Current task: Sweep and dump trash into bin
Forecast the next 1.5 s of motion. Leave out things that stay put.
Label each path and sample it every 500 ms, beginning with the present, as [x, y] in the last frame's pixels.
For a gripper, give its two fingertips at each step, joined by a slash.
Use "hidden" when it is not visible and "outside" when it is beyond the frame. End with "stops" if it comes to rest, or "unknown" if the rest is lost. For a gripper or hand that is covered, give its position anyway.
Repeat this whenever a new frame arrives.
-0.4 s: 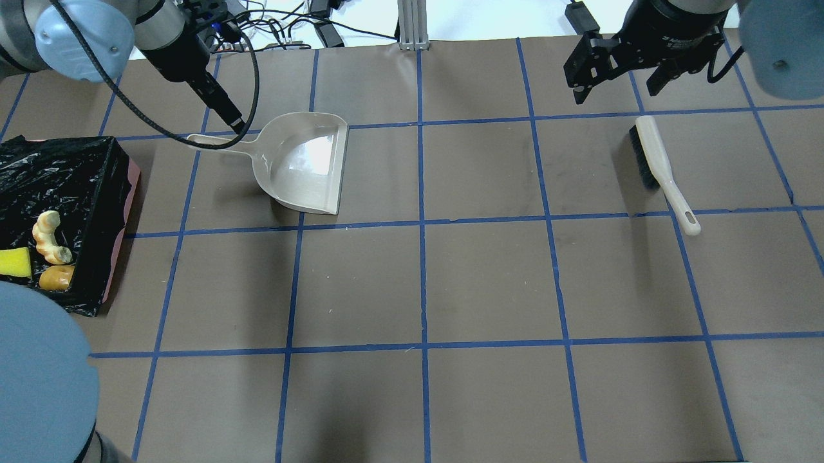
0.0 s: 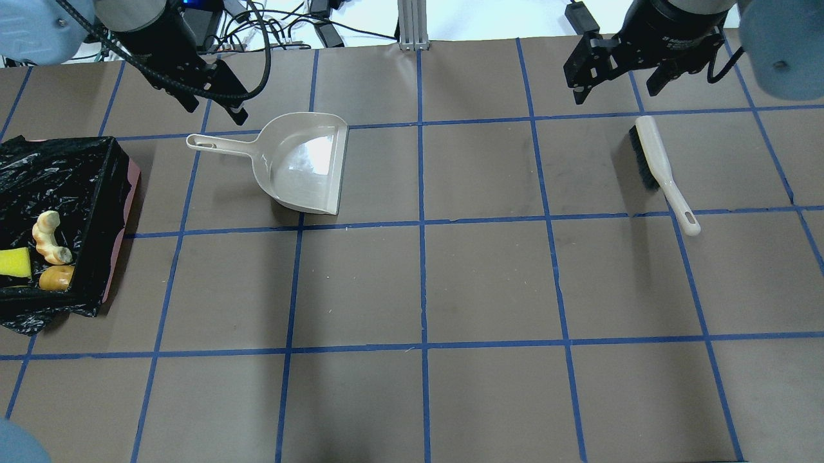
robot's left gripper: [198, 111]/[244, 122] [161, 123]/[223, 127] [164, 138]/[229, 141] [169, 135]/[233, 140]

